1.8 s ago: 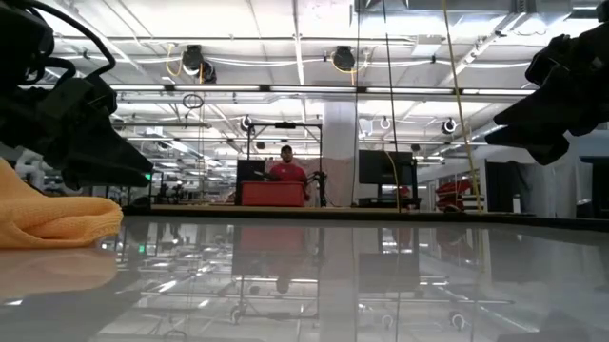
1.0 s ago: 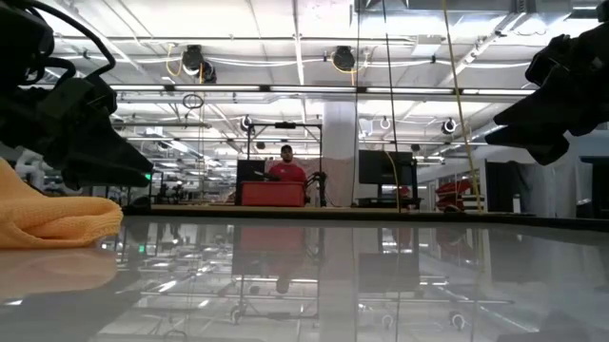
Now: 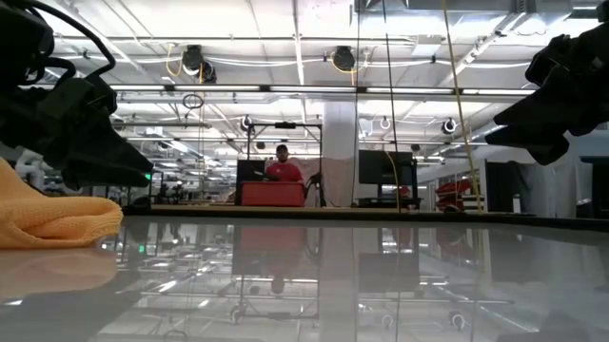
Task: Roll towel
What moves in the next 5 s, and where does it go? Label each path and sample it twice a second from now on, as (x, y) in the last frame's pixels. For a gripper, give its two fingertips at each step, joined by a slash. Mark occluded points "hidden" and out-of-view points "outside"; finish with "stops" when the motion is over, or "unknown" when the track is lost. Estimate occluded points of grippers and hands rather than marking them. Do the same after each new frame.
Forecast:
orange towel: (46, 215) (46, 215) (46, 215) (46, 215) (46, 215) (48, 217) (67, 198) (303, 74) (301, 131) (303, 155) (304, 179)
robot's left gripper: (149, 184)/(151, 170) (149, 184)/(151, 170) (150, 184)/(152, 169) (146, 172)/(134, 149) (53, 119)/outside (1, 206)/outside (32, 147)/(30, 146) outside (330, 18)/(330, 18) (319, 139)/(318, 138) (304, 154)/(305, 159)

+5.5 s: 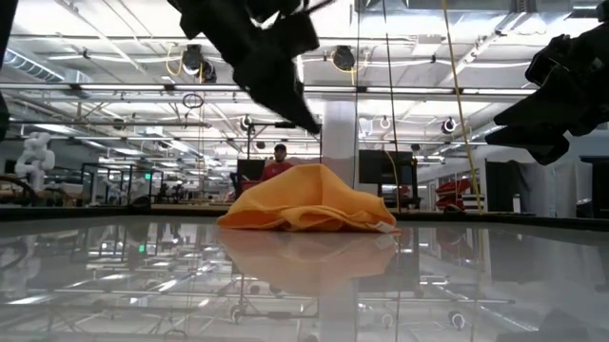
orange towel: (306, 202) (308, 203) (309, 203) (313, 204) (319, 206) (326, 210) (326, 170) stops
robot's left gripper: (320, 130)/(317, 129) (347, 214)/(352, 213) (358, 208)/(369, 209) (355, 224)/(365, 227) (367, 221)/(372, 221) (380, 216)/(380, 216) (361, 109)/(361, 109) (338, 73)/(338, 73) (340, 78)/(340, 78) (343, 75)/(343, 75) (339, 80)/(339, 79)
robot's right gripper: (495, 124)/(486, 140) (495, 124)/(486, 141) (495, 124)/(486, 141) (495, 124)/(486, 141) (495, 124)/(486, 141) (495, 124)/(486, 141) (493, 120)/(485, 137) (491, 80)/(476, 103) (463, 70)/(447, 92) (383, 100)/(382, 109) (377, 109)/(377, 113)

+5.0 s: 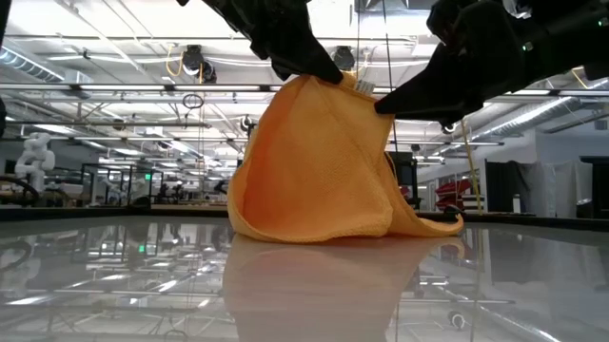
orange towel: (322, 170) (335, 168) (379, 187) (406, 188) (413, 197) (410, 199) (406, 201) (391, 173) (370, 124) (325, 105) (329, 122)
robot's left gripper: (339, 80)/(339, 79) (340, 84)/(340, 83) (321, 103)/(322, 103) (362, 26)/(359, 20) (514, 93)/(514, 88) (534, 211)/(541, 218) (492, 249)/(493, 250) (434, 137)/(434, 137) outside outside (287, 3)/(287, 3)
robot's right gripper: (377, 109)/(377, 113) (395, 99)/(395, 99) (442, 92)/(442, 92) (435, 76)/(435, 76) (435, 100)/(435, 100) (434, 104)/(434, 104) (439, 108)/(439, 108) (465, 115)/(465, 115) outside outside (430, 10)/(430, 10)

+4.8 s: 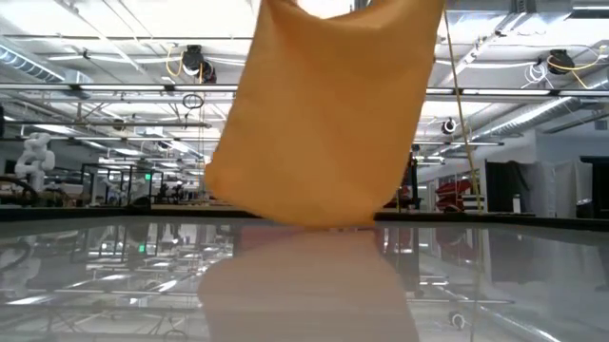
orange towel: (322, 114) (341, 135) (354, 168) (353, 205) (349, 220) (345, 217) (357, 215) (346, 207) (338, 219) (328, 220) (318, 229)
robot's left gripper: outside (288, 9)/(288, 9) (246, 105)/(246, 105) (213, 144)/(213, 144) (178, 211)/(155, 216) (184, 202)/(142, 209) (194, 240)/(175, 250) (172, 237)/(171, 237) (109, 189)/(108, 189) (77, 187)/(72, 186) (86, 194)/(32, 186)
robot's right gripper: outside (433, 21)/(433, 21) (479, 111)/(479, 111) (484, 150)/(484, 150) (504, 209)/(504, 209) (512, 191)/(512, 191) (520, 190)/(520, 190) (524, 175)/(524, 175) (576, 171)/(542, 184) (567, 152)/(511, 177) (421, 173)/(408, 176)

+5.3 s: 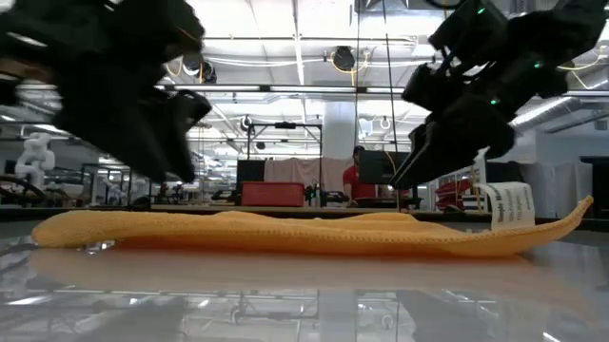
orange towel: (312, 235) (312, 235) (306, 233) (314, 226) (317, 226) (320, 227) (324, 227) (330, 229) (329, 230) (306, 229) (306, 229)
robot's left gripper: (195, 182)/(169, 183) (243, 219)/(233, 221) (259, 223)/(246, 232) (268, 207)/(253, 221) (285, 152)/(273, 155) (260, 201)/(250, 201) (235, 242)/(218, 252) (229, 237)/(206, 251) (223, 231)/(197, 243) (240, 187)/(218, 199) (230, 205)/(210, 213)
robot's right gripper: (397, 186)/(391, 186) (396, 223)/(392, 219) (439, 244)/(431, 244) (445, 231)/(446, 240) (441, 190)/(437, 196) (398, 183)/(396, 182) (426, 220)/(420, 216) (466, 236)/(461, 240) (499, 226)/(493, 236) (458, 197)/(452, 194) (451, 221)/(445, 217)

